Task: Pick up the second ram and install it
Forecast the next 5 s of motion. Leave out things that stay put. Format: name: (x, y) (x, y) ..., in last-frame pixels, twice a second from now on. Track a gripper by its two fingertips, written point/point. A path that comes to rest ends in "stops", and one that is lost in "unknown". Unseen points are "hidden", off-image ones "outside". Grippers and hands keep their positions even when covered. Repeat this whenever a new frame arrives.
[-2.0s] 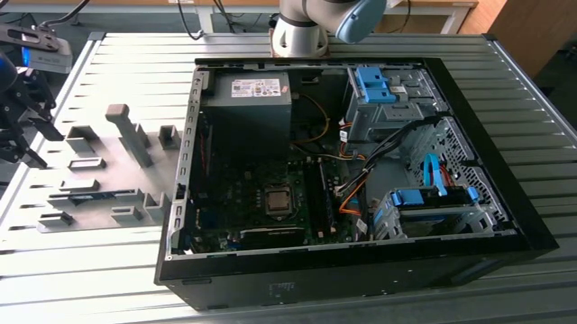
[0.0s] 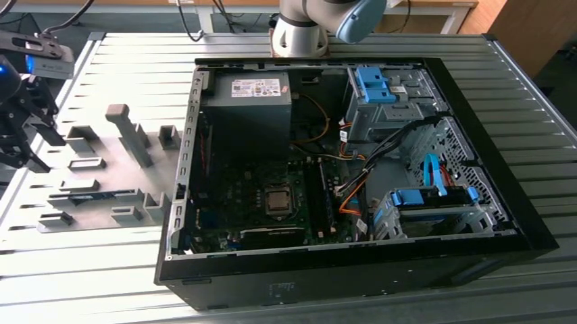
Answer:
gripper: (61, 149)/(47, 173) (64, 151)/(50, 175) (66, 153)/(53, 178) (67, 154)/(54, 179) (68, 155)/(54, 179) (70, 158)/(57, 182) (71, 160)/(58, 184) (71, 162)/(60, 182) (72, 164)/(62, 184) (74, 168)/(64, 188) (76, 170)/(65, 190)

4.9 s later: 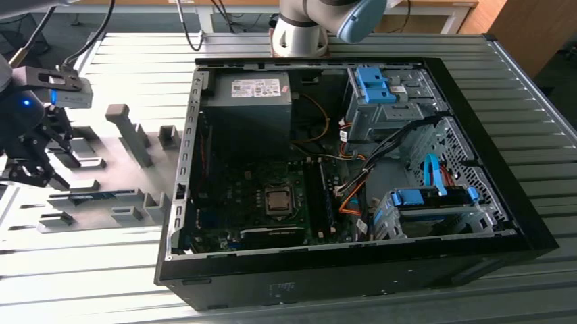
gripper: (75, 169)/(65, 189) (77, 170)/(67, 190) (79, 172)/(69, 192) (81, 174)/(72, 194) (83, 177)/(74, 196) (84, 178)/(75, 197) (85, 179)/(76, 198) (86, 180)/(77, 200) (87, 182)/(78, 201) (87, 185)/(80, 200) (88, 187)/(81, 202)

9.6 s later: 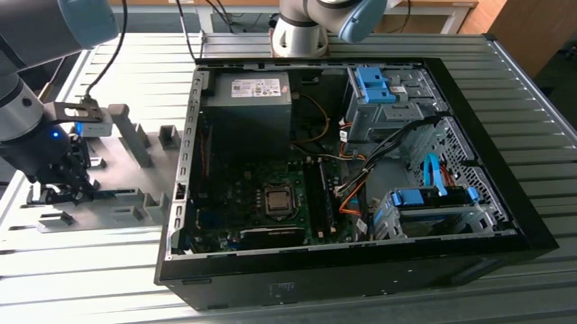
green RAM stick: (95, 196) (95, 196) (95, 195) (95, 195) (94, 195) (94, 195) (94, 194) (92, 193) (90, 191) (89, 189) (87, 187)
gripper: (92, 193)/(88, 203) (92, 195)/(89, 201) (91, 197)/(90, 199) (91, 197)/(90, 199) (91, 197)/(90, 200) (91, 197)/(90, 200) (91, 197)/(90, 200) (90, 196)/(89, 198) (88, 194)/(87, 197) (86, 192)/(85, 194) (83, 190)/(82, 192)

